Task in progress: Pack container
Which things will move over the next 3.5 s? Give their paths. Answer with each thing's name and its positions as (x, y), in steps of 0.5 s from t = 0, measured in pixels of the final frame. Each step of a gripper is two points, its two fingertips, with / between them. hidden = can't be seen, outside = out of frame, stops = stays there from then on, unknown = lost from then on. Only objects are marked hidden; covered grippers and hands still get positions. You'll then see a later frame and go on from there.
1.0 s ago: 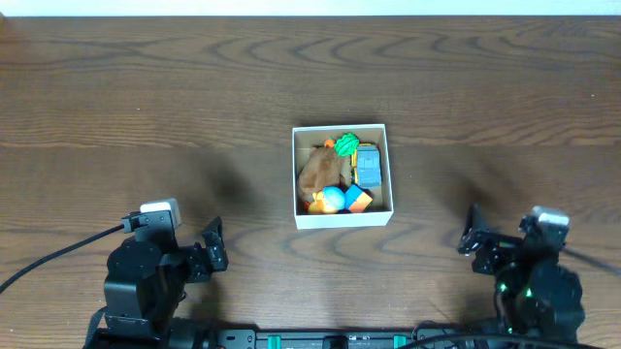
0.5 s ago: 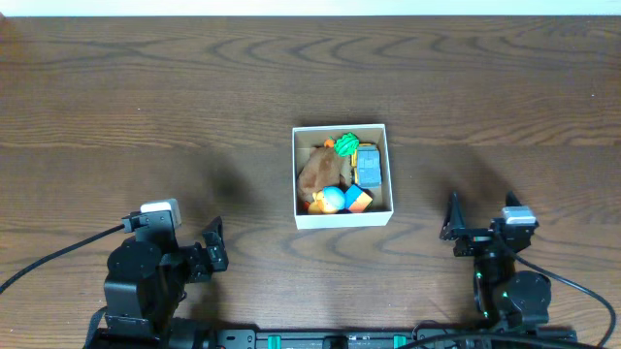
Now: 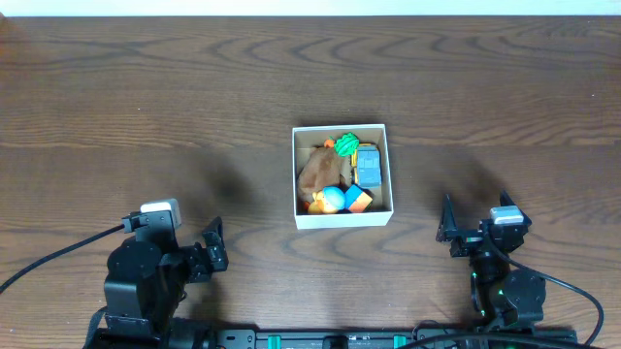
left gripper: (152, 217)/(218, 217) (152, 217)/(218, 217) (154, 207)/(217, 207) (156, 191)/(215, 191) (146, 198)/(205, 192) (148, 200)/(204, 189) (152, 199)/(208, 190) (155, 198)/(211, 190)

